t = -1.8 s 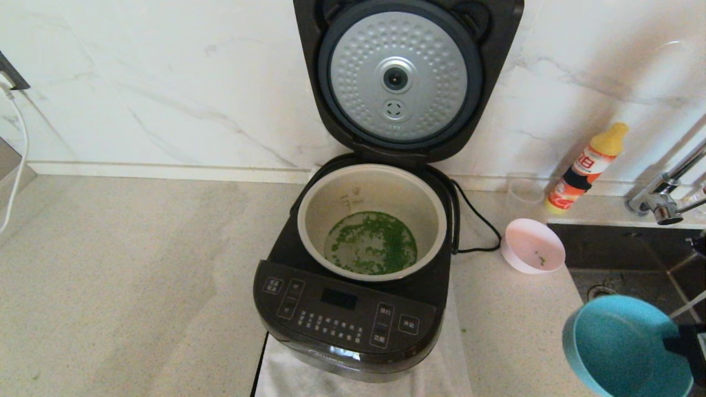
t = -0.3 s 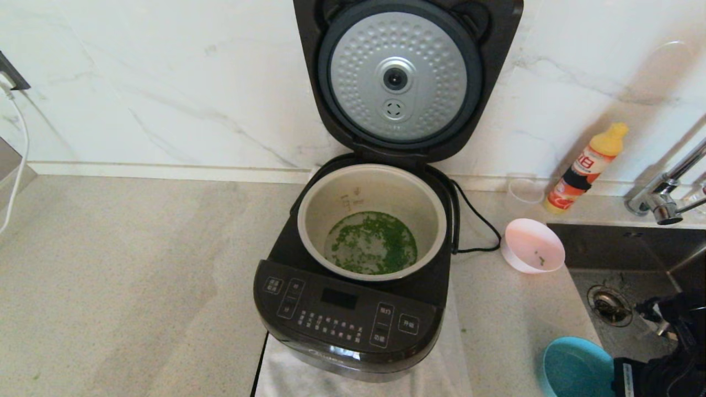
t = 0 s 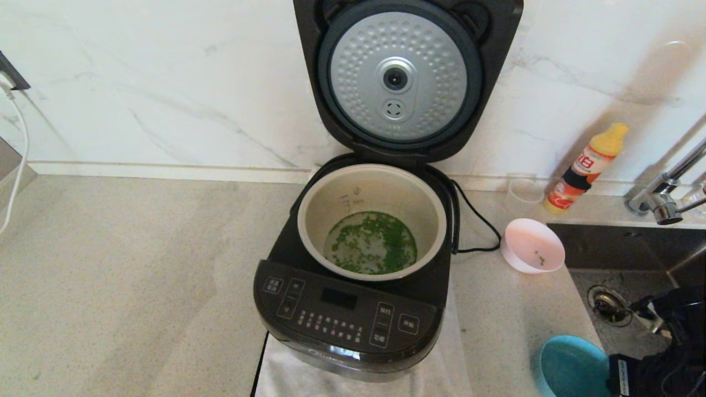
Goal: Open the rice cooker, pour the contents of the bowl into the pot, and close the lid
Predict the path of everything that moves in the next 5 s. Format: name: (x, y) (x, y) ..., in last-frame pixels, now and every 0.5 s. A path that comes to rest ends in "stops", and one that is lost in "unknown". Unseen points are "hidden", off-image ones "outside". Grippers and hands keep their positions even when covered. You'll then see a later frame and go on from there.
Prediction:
robot's right gripper: (618, 371) (616, 359) (690, 308) outside outside outside outside outside (700, 193) outside outside

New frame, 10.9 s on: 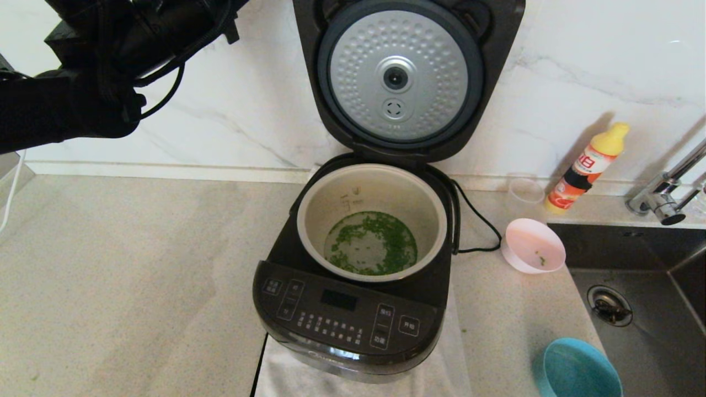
robot's left gripper: outside outside outside outside outside (305, 13) (305, 19) (300, 6) (304, 21) (290, 22) outside

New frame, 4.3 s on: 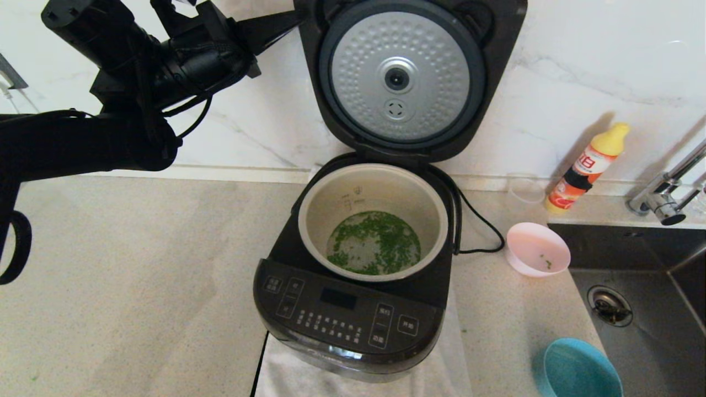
robot's left gripper: (295, 24) (272, 16) outside outside outside outside outside stops
robot's right gripper: outside outside outside outside outside outside outside outside outside outside (618, 87)

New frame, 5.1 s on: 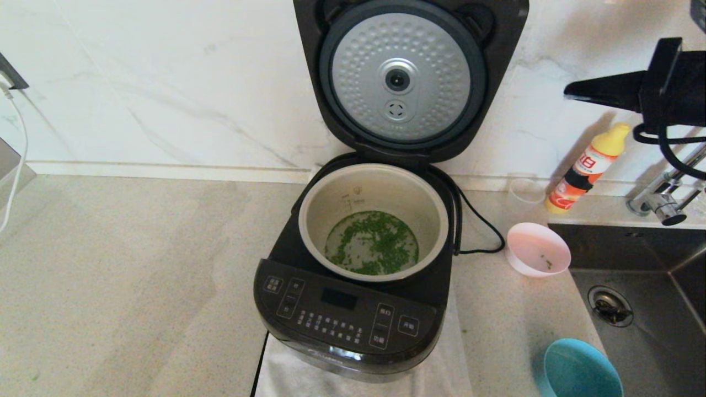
rice cooker lid: (404, 71) (404, 71) (404, 71) (404, 71) (404, 71) (402, 72) (400, 75) (396, 82) (389, 101) (381, 129) (372, 157)
robot's right gripper: (603, 76) (536, 59) (531, 41) (531, 25) (521, 25) (524, 23) (536, 18) (522, 31) (506, 67) (497, 93) (481, 120)

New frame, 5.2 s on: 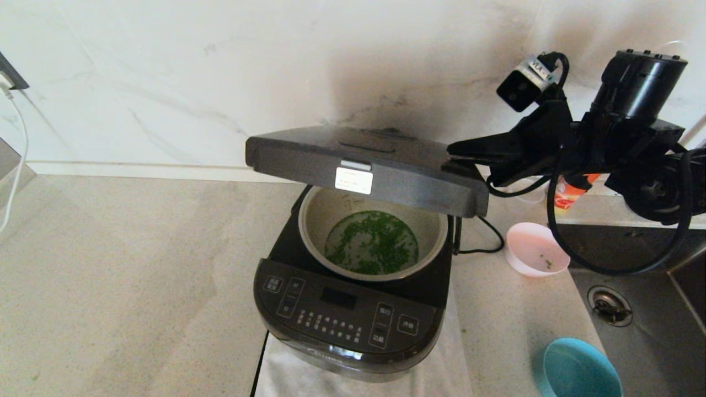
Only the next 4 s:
rice cooker lid: (368, 169) (363, 200) (364, 217) (363, 224) stops
robot's right gripper: (476, 138) (458, 185) (439, 213) (428, 232) (432, 230) (425, 212) (421, 208) (419, 217) (431, 193)

